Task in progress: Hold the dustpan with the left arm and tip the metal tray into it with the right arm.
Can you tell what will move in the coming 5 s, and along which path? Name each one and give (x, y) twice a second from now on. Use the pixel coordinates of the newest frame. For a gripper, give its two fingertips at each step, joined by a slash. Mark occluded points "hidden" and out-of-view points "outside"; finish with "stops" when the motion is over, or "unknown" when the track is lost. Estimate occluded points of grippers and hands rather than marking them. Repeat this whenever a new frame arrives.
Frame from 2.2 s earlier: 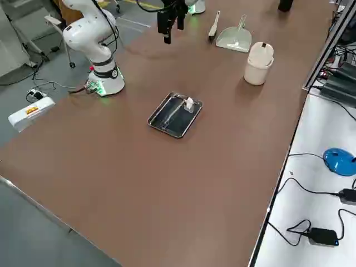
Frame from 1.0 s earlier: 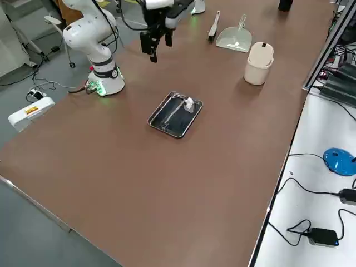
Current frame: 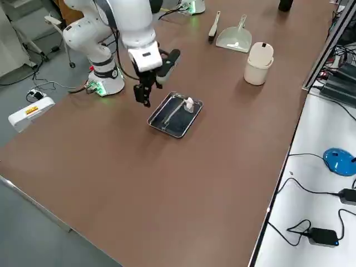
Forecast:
metal tray: (175, 115) (175, 115) (175, 115) (175, 115) (175, 115) (176, 115) (178, 114) (181, 112) (188, 102) (196, 87) (205, 71)
pale green dustpan: (235, 38) (235, 38) (235, 38) (235, 38) (235, 38) (235, 38) (236, 37) (237, 36) (234, 39) (229, 46) (223, 52)
crumpled white paper: (189, 103) (189, 103) (189, 103) (189, 103) (189, 103) (190, 103) (191, 102) (194, 102) (202, 94) (213, 82) (224, 70)
robot's left gripper: outside outside (244, 2)/(256, 3) (239, 12)/(250, 14) (238, 17)/(249, 19) (239, 19)/(247, 21) (241, 20)/(245, 21) (243, 18)/(248, 19) (242, 15)/(246, 16) (233, 19)/(238, 19) (227, 31)/(232, 32)
robot's right gripper: (148, 105)/(159, 89) (152, 124)/(163, 108) (153, 135)/(164, 121) (160, 137)/(169, 123) (161, 138)/(169, 127) (164, 135)/(166, 132) (165, 133)/(166, 132) (167, 130)/(168, 129) (174, 124)/(174, 123) (181, 115)/(182, 114) (194, 87)/(195, 86)

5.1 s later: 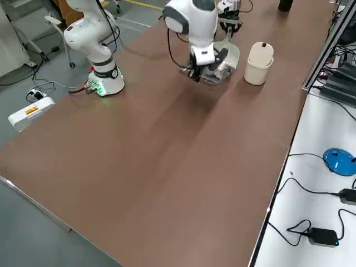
metal tray: (207, 68) (209, 58) (210, 45) (211, 38) (212, 37) (214, 35) (216, 35) (220, 37) (224, 38) (228, 38) (233, 37)
pale green dustpan: (222, 53) (219, 59) (217, 61) (218, 61) (218, 61) (218, 60) (219, 60) (220, 60) (221, 57) (223, 50) (224, 43)
crumpled white paper: (226, 68) (223, 58) hidden hidden hidden hidden hidden hidden (219, 58) hidden hidden
robot's left gripper: (226, 33)/(231, 34) (224, 39)/(229, 40) (223, 40)/(228, 41) (223, 40)/(228, 40) (223, 40)/(228, 40) (224, 39)/(228, 40) (224, 39)/(228, 40) (224, 39)/(228, 40) (225, 37)/(230, 37) (226, 33)/(231, 33) (228, 24)/(232, 25)
robot's right gripper: (196, 81)/(197, 80) (201, 60)/(202, 59) (201, 36)/(201, 35) (203, 34)/(203, 34) (207, 29)/(207, 29) (206, 22)/(207, 22) (209, 20)/(210, 20) (215, 23)/(215, 23) (214, 24)/(214, 24) (221, 26)/(221, 26) (229, 32)/(229, 32)

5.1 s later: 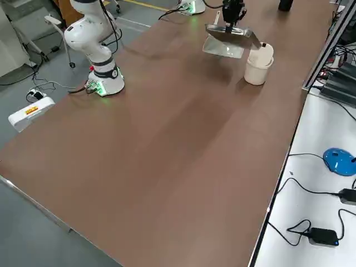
metal tray: (234, 37) (225, 52) (215, 67) (200, 86) (184, 107) (183, 112) (181, 116) (180, 119) stops
pale green dustpan: (225, 42) (244, 25) (263, 9) (272, 9) (278, 13) (279, 15) (280, 17) (282, 19) (283, 19) (285, 20) (281, 23)
crumpled white paper: hidden hidden (260, 7) (265, 9) (270, 12) (268, 17) (267, 23) (266, 29) (267, 32) (268, 35) hidden
robot's left gripper: (230, 22)/(234, 22) (243, 7)/(248, 7) outside outside outside outside outside outside outside outside outside
robot's right gripper: (228, 32)/(228, 32) (217, 44)/(218, 44) (201, 69)/(202, 68) (178, 107)/(179, 107) (169, 123)/(169, 122) (169, 128)/(169, 128) (167, 134)/(168, 133) (166, 135)/(167, 134) (165, 137)/(168, 133) (168, 138)/(176, 123) (171, 122)/(182, 105)

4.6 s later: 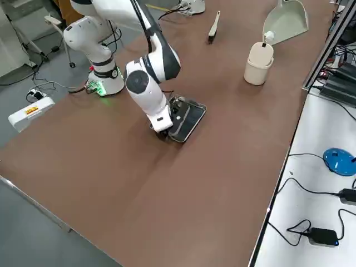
pale green dustpan: (285, 20) (280, 23) (277, 22) (275, 19) (275, 15) (272, 12) (258, 10) (247, 20) (240, 28) (239, 32) (238, 36)
robot's left gripper: outside outside outside outside outside outside outside (255, 1)/(259, 2) (249, 10)/(253, 11) (246, 15)/(251, 15) (244, 18)/(249, 19)
robot's right gripper: (169, 136)/(177, 119) (173, 117)/(184, 100) (178, 78)/(192, 63) (180, 45)/(195, 33) (179, 32)/(195, 20) (183, 45)/(198, 33) (189, 45)/(202, 32) (190, 45)/(203, 32) (188, 47)/(201, 34) stops

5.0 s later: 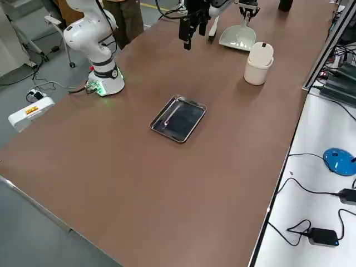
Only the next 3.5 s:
robot's left gripper: (244, 18)/(249, 19) (244, 18)/(248, 19) (241, 17)/(250, 19) (242, 7)/(255, 7) outside outside outside outside

